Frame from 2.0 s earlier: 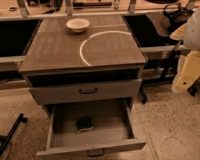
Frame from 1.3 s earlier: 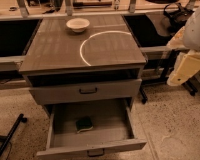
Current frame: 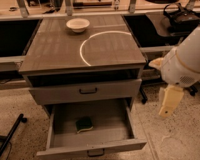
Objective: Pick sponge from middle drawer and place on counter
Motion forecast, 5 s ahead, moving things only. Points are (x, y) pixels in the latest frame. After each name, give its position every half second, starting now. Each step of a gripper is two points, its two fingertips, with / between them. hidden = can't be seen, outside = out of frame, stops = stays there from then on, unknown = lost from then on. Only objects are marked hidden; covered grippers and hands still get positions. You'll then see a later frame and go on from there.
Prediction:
robot gripper with yellow fingers: (161, 118)/(150, 64) (154, 129)/(144, 77) (152, 130)/(144, 79) (136, 134)/(136, 89) (123, 136)/(126, 95) (115, 136)/(119, 98) (109, 138)/(114, 101) (102, 143)/(107, 107) (98, 145)/(102, 110) (98, 143)/(102, 110) (98, 142)/(100, 109)

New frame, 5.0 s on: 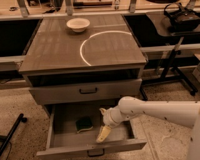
robot gripper with yellow fingers: (98, 142)/(100, 109) (95, 138)/(95, 107) (92, 138)/(93, 108) (89, 138)/(90, 108) (86, 139)/(87, 110) (84, 139)/(85, 110) (83, 139)/(84, 112) (82, 138)/(83, 115) (81, 135)/(82, 119) (81, 133)/(82, 120) (85, 132)/(85, 119)

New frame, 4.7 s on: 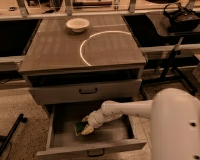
green and yellow sponge: (83, 128) (88, 125) (89, 124) (93, 119) (96, 115) (99, 110) (102, 105) (106, 90) (108, 78) (107, 75) (107, 65)
robot gripper with yellow fingers: (82, 134)/(82, 121) (86, 131)/(86, 118) (88, 131)/(88, 117) (92, 126)/(91, 112) (96, 122)/(94, 107) (99, 117)/(96, 102) (102, 113)/(99, 97) (107, 99)/(103, 81) (109, 87)/(104, 68) (107, 84)/(103, 65) (107, 73)/(103, 55)

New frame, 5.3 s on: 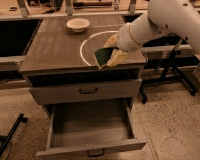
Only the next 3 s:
green and yellow sponge: (107, 57) (107, 48) (108, 45) (109, 42) (110, 39) (111, 42) (110, 47)
robot gripper with yellow fingers: (107, 65)/(103, 47) (105, 56)/(104, 39) (104, 52)/(106, 37) (105, 48)/(108, 34) (105, 45)/(110, 31) (106, 46)/(112, 28) (107, 52)/(117, 19)

